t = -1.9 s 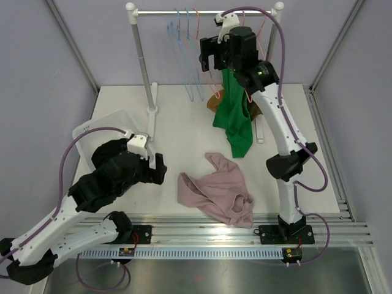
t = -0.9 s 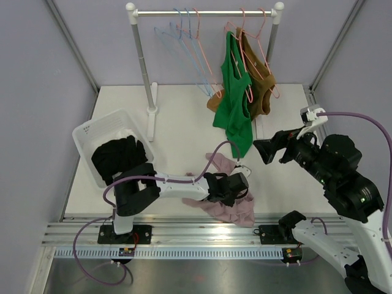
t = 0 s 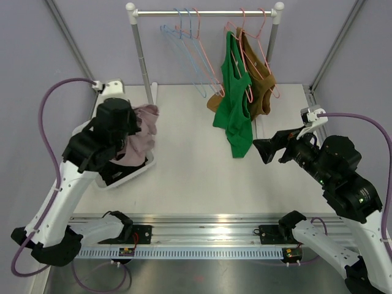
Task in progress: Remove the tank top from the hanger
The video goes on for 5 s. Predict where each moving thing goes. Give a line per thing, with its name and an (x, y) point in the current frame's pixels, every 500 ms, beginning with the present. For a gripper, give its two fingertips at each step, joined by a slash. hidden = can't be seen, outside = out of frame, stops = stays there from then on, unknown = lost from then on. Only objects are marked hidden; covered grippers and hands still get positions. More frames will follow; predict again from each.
pink tank top: (135, 136) (114, 134) (114, 142) stops
green tank top: (234, 101) (234, 101) (234, 101) (234, 101) (234, 98) (233, 94) (233, 92) (250, 129) (258, 172) (258, 173) (241, 169)
pink wire hanger: (241, 55) (241, 55) (241, 55) (241, 55) (242, 54) (244, 52) (248, 53) (264, 108) (274, 156) (272, 157) (257, 159)
robot's left gripper: (132, 118)/(132, 118) (108, 114)/(108, 114) (96, 143)/(110, 134) (88, 124)/(112, 113) (120, 152)/(142, 149) (123, 151)/(145, 148) (129, 148)/(150, 147) (178, 128)/(199, 137) (224, 122)/(242, 135) (237, 127)/(239, 128) (192, 119)/(192, 119)
robot's right gripper: (254, 140)/(276, 132) (246, 138)/(267, 130) (247, 103)/(272, 101) (244, 73)/(263, 71) (237, 63)/(245, 62) (237, 60)/(237, 60) (248, 57)/(248, 57) (268, 115)/(268, 115) (277, 163)/(277, 163) (275, 166)/(275, 166) (269, 171)/(269, 171)

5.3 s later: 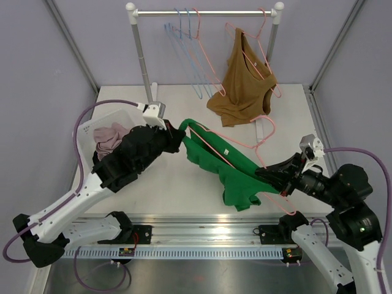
green tank top: (229, 167) (215, 171) (220, 182) (221, 189) (218, 190) (218, 190) (218, 190) (218, 190) (218, 190) (219, 190) (210, 182)
pink wire hanger: (247, 160) (235, 157) (240, 117) (267, 72) (261, 67) (233, 58) (211, 54) (202, 57) stops
robot's left gripper: (184, 132)/(184, 132) (155, 137)/(155, 137) (176, 146)/(176, 146) (187, 171)/(188, 171) (151, 154)/(173, 160) (137, 162)/(161, 169) (142, 162)/(164, 169) (142, 161)/(164, 168) (164, 161)/(186, 166) (211, 183)/(229, 195) (215, 184)/(216, 184)
robot's right gripper: (257, 169)/(257, 169) (244, 162)/(244, 162) (247, 148)/(247, 148) (264, 91)/(264, 91) (257, 92)/(257, 92) (235, 60)/(235, 60) (216, 60)/(216, 60) (202, 62)/(212, 59) (224, 59)/(250, 51) (255, 135)/(276, 123) (256, 151)/(276, 138)

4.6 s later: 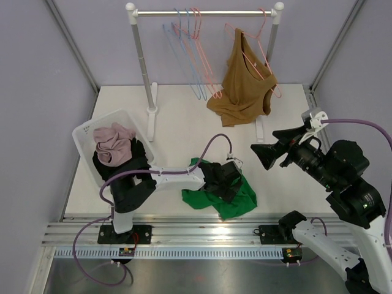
green tank top: (219, 190) (207, 179) (168, 165) (129, 151) (111, 145) stops
brown tank top: (244, 86) (244, 86) (244, 86) (244, 86) (244, 86) (244, 86) (241, 86) (238, 83) (244, 113) (249, 155) (249, 175)
pink wire hanger: (256, 54) (256, 54) (256, 54) (256, 54) (256, 54) (256, 54) (255, 53) (249, 50) (257, 85) (265, 134) (266, 157)
robot's left gripper: (212, 187)/(229, 198) (205, 170)/(206, 170) (131, 121)/(132, 121) (110, 143)/(111, 143) (95, 139)/(111, 129) (103, 133)/(126, 124) (122, 154)/(144, 151) (125, 151)/(147, 149) (150, 128)/(171, 132) (210, 118)/(230, 130) (234, 127)/(237, 129)
robot's right gripper: (252, 144)/(272, 132) (256, 152)/(275, 138) (254, 149)/(274, 136) (240, 134)/(260, 125) (251, 103)/(277, 100) (265, 69)/(282, 67) (261, 64)/(261, 64) (253, 62)/(253, 62) (263, 92)/(263, 92) (273, 153)/(273, 153) (269, 169)/(269, 169)

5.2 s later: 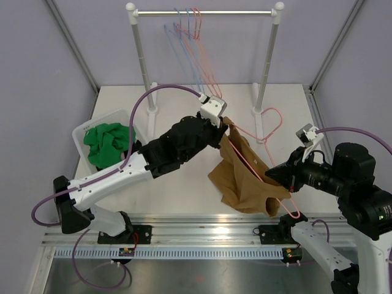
brown tank top: (246, 174) (229, 169) (216, 176) (213, 184) stops
pink wire hanger: (263, 158) (248, 154) (246, 116) (255, 74) (245, 74) (235, 52) (240, 48) (221, 56) (208, 56) stops
robot's left gripper: (226, 125)/(226, 125) (170, 117)/(170, 117) (187, 142)/(187, 142) (180, 165)/(189, 167) (140, 151)/(164, 156) (140, 158)/(163, 165) (144, 158)/(166, 165) (145, 158)/(167, 165) (142, 157)/(164, 163) (145, 157)/(167, 162) (186, 169)/(206, 177)
robot's right gripper: (267, 171)/(267, 171) (261, 179)/(261, 179) (243, 150)/(243, 150) (269, 94)/(269, 94) (245, 98)/(245, 98) (234, 64)/(234, 64) (241, 60)/(241, 60) (224, 69)/(224, 69) (211, 67)/(211, 67) (215, 68)/(232, 62) (257, 96)/(284, 90)

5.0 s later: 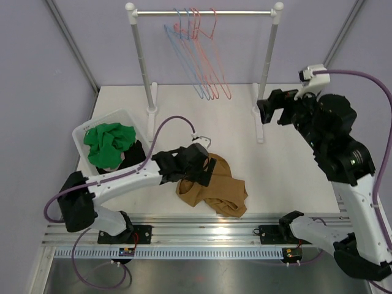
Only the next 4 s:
brown tank top: (212, 184) (206, 177) (188, 155) (136, 143) (116, 148) (117, 150) (115, 149) stops
robot's left gripper: (188, 171)/(208, 178) (212, 187)/(214, 187) (186, 148)/(187, 148) (111, 120)/(112, 120) (117, 149)/(118, 149) (102, 142)/(122, 132) (83, 146)/(110, 138) (88, 171)/(114, 167) (91, 172)/(117, 169)
robot's right gripper: (259, 101)/(285, 96) (255, 137)/(278, 130) (257, 141)/(279, 133) (257, 141)/(279, 133) (245, 142)/(264, 133) (252, 139)/(273, 132) (276, 145)/(302, 145) (295, 161)/(322, 162) (290, 160)/(317, 161)

